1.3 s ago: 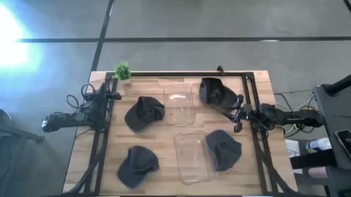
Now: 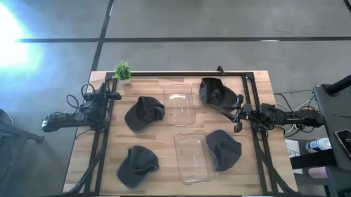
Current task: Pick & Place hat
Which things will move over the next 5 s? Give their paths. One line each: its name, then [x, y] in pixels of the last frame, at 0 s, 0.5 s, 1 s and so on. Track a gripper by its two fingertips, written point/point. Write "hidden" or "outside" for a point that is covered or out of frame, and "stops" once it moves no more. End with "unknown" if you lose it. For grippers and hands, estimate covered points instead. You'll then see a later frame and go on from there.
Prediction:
black baseball cap: [218, 94] [218, 94] [218, 94] [218, 94] [219, 92] [212, 86] [198, 85] [184, 99] [178, 104] [175, 105] [175, 105]
robot's left gripper: [104, 84]/[107, 83] [104, 84]/[107, 83] [104, 84]/[107, 83] [104, 84]/[107, 83] [104, 84]/[107, 83] [104, 84]/[107, 83] [104, 84]/[107, 83] [104, 84]/[107, 83] [105, 84]/[108, 84] [106, 83]/[109, 83] [112, 84]/[112, 83]
robot's right gripper: [221, 112]/[222, 108] [226, 99]/[226, 99] [219, 103]/[221, 101] [223, 110]/[227, 106] [220, 105]/[226, 100] [220, 103]/[220, 103] [205, 90]/[205, 90] [182, 108]/[182, 108] [173, 115]/[177, 114] [175, 104]/[179, 102] [187, 104]/[193, 102]

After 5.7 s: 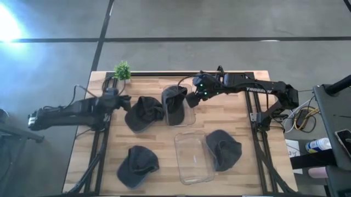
black baseball cap: [144, 114] [144, 114] [144, 114] [146, 93] [156, 79] [174, 92] [177, 96] [173, 100] stops
clear plastic container: [179, 105] [179, 105] [179, 105] [179, 105] [179, 105] [180, 105] [179, 105] [171, 105] stops
robot's left gripper: [130, 96]/[132, 97] [133, 102]/[138, 105] [134, 111]/[137, 113] [133, 102]/[133, 102] [147, 82]/[147, 82] [158, 98]/[158, 98] [168, 98]/[168, 98] [164, 104]/[164, 104] [160, 107]/[164, 108] [157, 116]/[161, 120] [151, 127]/[153, 133]
robot's right gripper: [189, 100]/[194, 97] [189, 100]/[194, 96] [189, 100]/[193, 96] [199, 88]/[205, 85] [216, 72]/[223, 71] [221, 80]/[229, 79] [226, 77]/[234, 76] [227, 77]/[234, 75] [225, 81]/[232, 78] [221, 110]/[226, 106] [231, 133]/[235, 129]

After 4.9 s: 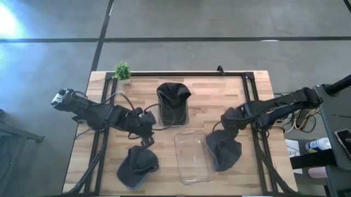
navy blue baseball cap: [224, 150] [224, 150] [222, 153] [219, 136] [206, 142] [191, 158] [190, 164] [192, 165] stops
navy blue baseball cap: [138, 166] [138, 166] [138, 166] [138, 166] [137, 166] [137, 166] [137, 166] [137, 166] [137, 166] [140, 166] [152, 147]
clear plastic container: [194, 157] [194, 157] [192, 159] [190, 159] [190, 159] [189, 160] stops
robot's left gripper: [152, 126]/[154, 132] [148, 131]/[150, 136] [147, 134]/[150, 139] [139, 138]/[142, 142] [132, 151]/[135, 154] [133, 149]/[136, 153] [129, 148]/[132, 153] [117, 152]/[121, 156] [121, 161]/[124, 165] [130, 168]/[131, 169] [135, 153]/[135, 154]
robot's right gripper: [232, 132]/[236, 127] [226, 139]/[230, 135] [224, 142]/[225, 141] [233, 130]/[233, 130] [214, 134]/[214, 134] [196, 152]/[196, 152] [201, 152]/[203, 151] [202, 145]/[207, 143] [198, 141]/[206, 137] [200, 141]/[208, 136] [207, 133]/[215, 129]

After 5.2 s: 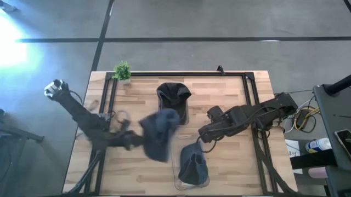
navy blue baseball cap: [193, 165] [193, 165] [189, 165] [183, 165] [178, 165] [178, 164] [181, 160] stops
navy blue baseball cap: [159, 134] [188, 152] [190, 157] [186, 159] [182, 160] [181, 160] [181, 157] [183, 154] stops
clear plastic container: [189, 163] [189, 163] [186, 163] [181, 164] [176, 164] [177, 163] [180, 160] stops
robot's left gripper: [150, 142]/[150, 142] [181, 158]/[181, 158] [180, 159]/[181, 159] [169, 152]/[173, 156] [145, 158]/[149, 163] [156, 168]/[159, 172] [161, 163]/[164, 168] [149, 148]/[151, 153] [161, 135]/[160, 141] [145, 119]/[141, 124] [138, 113]/[136, 117]
robot's right gripper: [209, 130]/[216, 125] [221, 122]/[228, 118] [223, 125]/[230, 120] [222, 126]/[228, 121] [214, 143]/[218, 137] [201, 162]/[204, 156] [201, 148]/[205, 142] [217, 141]/[218, 134] [219, 147]/[215, 140] [218, 123]/[216, 117] [218, 123]/[218, 116]

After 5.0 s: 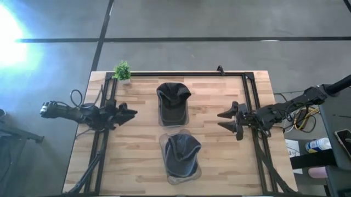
robot's left gripper: [138, 113]/[136, 117] [135, 119]/[132, 124] [137, 117]/[135, 122] [136, 117]/[134, 122] [138, 115]/[137, 120] [138, 114]/[137, 118] stops
robot's right gripper: [218, 123]/[218, 116] [221, 125]/[219, 118] [223, 125]/[221, 119] [224, 125]/[221, 118] [223, 122]/[222, 116] [223, 111]/[224, 105] [223, 108]/[224, 103] [223, 109]/[224, 103] [224, 121]/[223, 112] stops

